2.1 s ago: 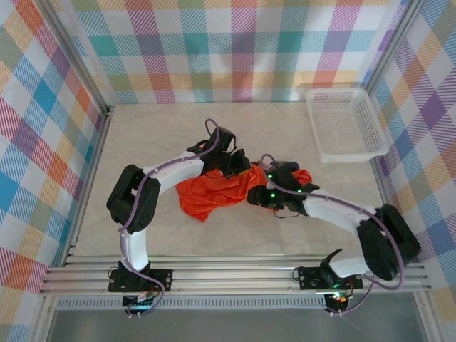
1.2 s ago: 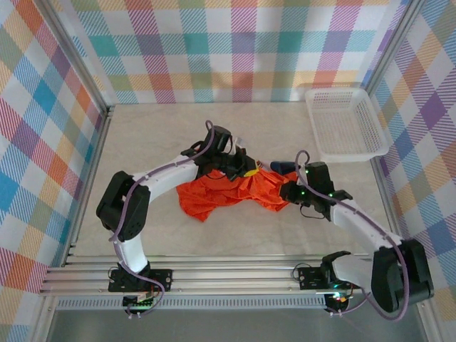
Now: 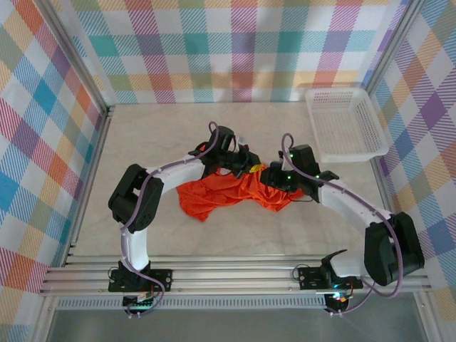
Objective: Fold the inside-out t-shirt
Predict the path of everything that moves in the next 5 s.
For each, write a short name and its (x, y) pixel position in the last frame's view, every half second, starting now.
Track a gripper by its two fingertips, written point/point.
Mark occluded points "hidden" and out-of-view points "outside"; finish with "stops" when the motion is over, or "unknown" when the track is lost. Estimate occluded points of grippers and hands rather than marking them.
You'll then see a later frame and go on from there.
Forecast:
robot's left gripper: (262, 165)/(262, 165) (262, 165)/(262, 165) (240, 169)/(250, 158) (232, 176)/(232, 175) (204, 166)/(204, 166) (214, 167)/(216, 165) (230, 189)/(232, 188) (232, 188)/(233, 188) (239, 189)/(244, 188) (254, 196)/(264, 194) (262, 191)/(262, 191)
robot's right gripper: (261, 178)/(268, 181) (263, 172)/(263, 172) (267, 154)/(267, 154) (284, 143)/(284, 143) (294, 161)/(294, 161) (257, 181)/(268, 185) (259, 212)/(275, 213) (269, 210)/(273, 210) (276, 181)/(276, 181) (272, 177)/(274, 177) (273, 177)/(274, 177)

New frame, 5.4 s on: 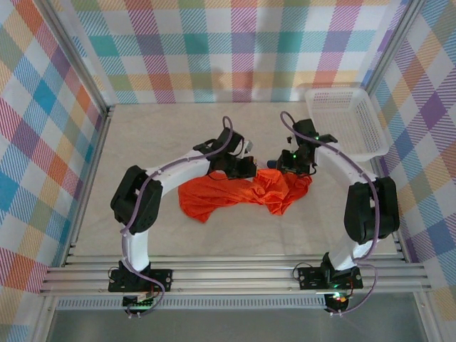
orange t-shirt: (239, 185) (239, 185) (239, 185) (239, 185) (240, 184) (240, 185) (239, 185) (239, 185) (233, 171) (227, 147) (229, 158)
robot's left gripper: (256, 175)/(256, 175) (257, 177)/(257, 177) (254, 175)/(255, 175) (253, 175)/(253, 175) (250, 175)/(250, 175) (245, 169)/(252, 167) (183, 195)/(193, 193) (179, 207)/(189, 202) (179, 186)/(179, 186) (98, 98)/(98, 98) (88, 92)/(88, 92)
robot's right gripper: (280, 169)/(285, 170) (264, 187)/(264, 187) (261, 171)/(264, 172) (261, 174)/(268, 177) (267, 171)/(267, 171) (282, 161)/(282, 161) (298, 164)/(298, 164) (297, 165)/(297, 165) (300, 155)/(301, 155) (338, 103)/(338, 103) (353, 87)/(353, 87)

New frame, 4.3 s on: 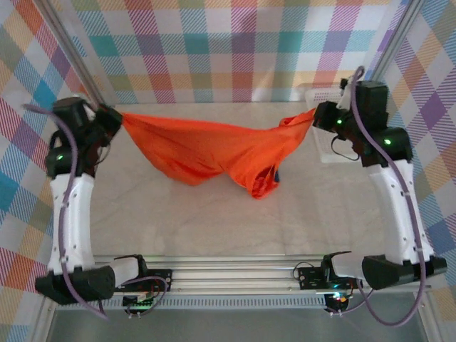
orange t-shirt: (223, 149) (232, 144) (224, 178) (230, 195) (230, 195) (230, 180) (229, 170) (226, 171) (221, 172) (216, 173) (214, 179)
robot's left gripper: (120, 115)/(120, 115) (83, 91)/(83, 91) (136, 117)/(136, 117) (156, 156)/(170, 148) (169, 211)/(182, 204) (166, 190)/(177, 183) (163, 170)/(179, 166) (176, 203)/(186, 198) (173, 196)/(173, 196) (136, 196)/(137, 195) (124, 204)/(140, 190)
robot's right gripper: (320, 110)/(320, 110) (365, 92)/(365, 92) (308, 102)/(308, 102) (274, 152)/(289, 155) (259, 212)/(273, 213) (273, 173)/(273, 173) (269, 161)/(284, 165) (269, 190)/(284, 194) (278, 187)/(281, 188) (290, 190)/(290, 190) (289, 201)/(298, 205)

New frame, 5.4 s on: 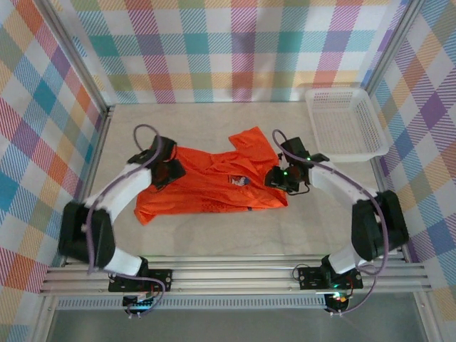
orange t-shirt: (214, 179) (214, 178) (215, 174) (217, 169) (219, 165) stops
robot's left gripper: (165, 181)/(179, 173) (191, 163)/(204, 157) (192, 150)/(206, 146) (184, 173)/(200, 168) (185, 173)/(199, 169) (194, 173)/(207, 169) (231, 197)/(245, 199) (250, 195)/(264, 199) (260, 195)/(260, 195) (260, 183)/(260, 183) (256, 178)/(256, 178)
robot's right gripper: (268, 184)/(276, 187) (272, 181)/(278, 183) (273, 161)/(280, 164) (246, 166)/(259, 167) (260, 178)/(260, 178) (257, 213)/(269, 214) (271, 197)/(279, 200) (287, 203)/(293, 206) (282, 203)/(286, 205) (263, 192)/(264, 192) (276, 199)/(276, 199)

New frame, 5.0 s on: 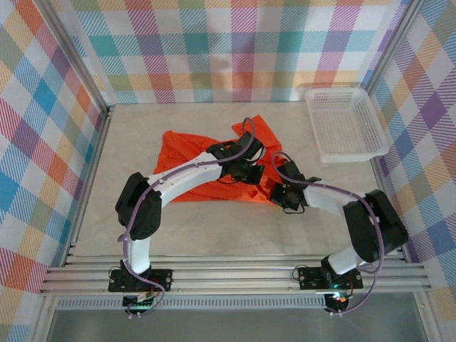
robot's left gripper: (256, 178)/(256, 178) (249, 176)/(249, 176) (250, 176)/(250, 176) (250, 176)/(251, 176) (245, 170)/(245, 170) (247, 172)/(247, 172) (243, 170)/(244, 170) (243, 170)/(243, 170) (227, 167)/(227, 167) (230, 177)/(230, 176) (232, 180)/(232, 180)
robot's right gripper: (276, 199)/(277, 200) (277, 198)/(280, 200) (254, 184)/(255, 185) (256, 176)/(269, 188) (277, 183)/(291, 196) (257, 180)/(263, 184) (244, 176)/(245, 177) (244, 176)/(246, 178) (252, 173)/(252, 173) (274, 209)/(278, 211) (245, 180)/(250, 182)

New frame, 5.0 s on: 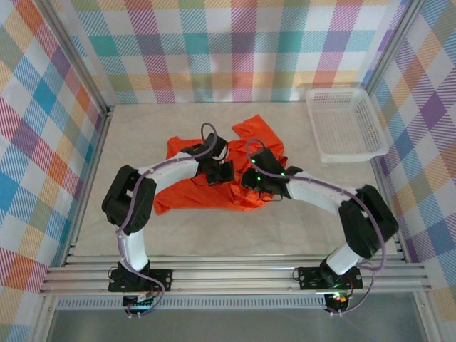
orange t-shirt: (224, 172) (224, 172) (225, 173) (228, 175) (228, 175) (228, 175) (228, 175) (227, 174) (224, 170) (227, 176) (236, 186)
robot's left gripper: (232, 180)/(232, 180) (232, 180)/(232, 180) (231, 179)/(231, 179) (234, 179)/(234, 179) (232, 183)/(232, 183) (230, 187)/(230, 187) (229, 186)/(229, 186) (228, 186)/(229, 185) (195, 184)/(203, 179) (183, 180)/(189, 176) (171, 185)/(177, 182)
robot's right gripper: (245, 181)/(250, 182) (243, 191)/(253, 194) (255, 178)/(255, 178) (281, 207)/(285, 209) (252, 181)/(256, 182) (235, 184)/(242, 184) (239, 196)/(246, 196) (241, 191)/(241, 191) (259, 176)/(260, 176) (301, 196)/(301, 196) (319, 192)/(321, 193)

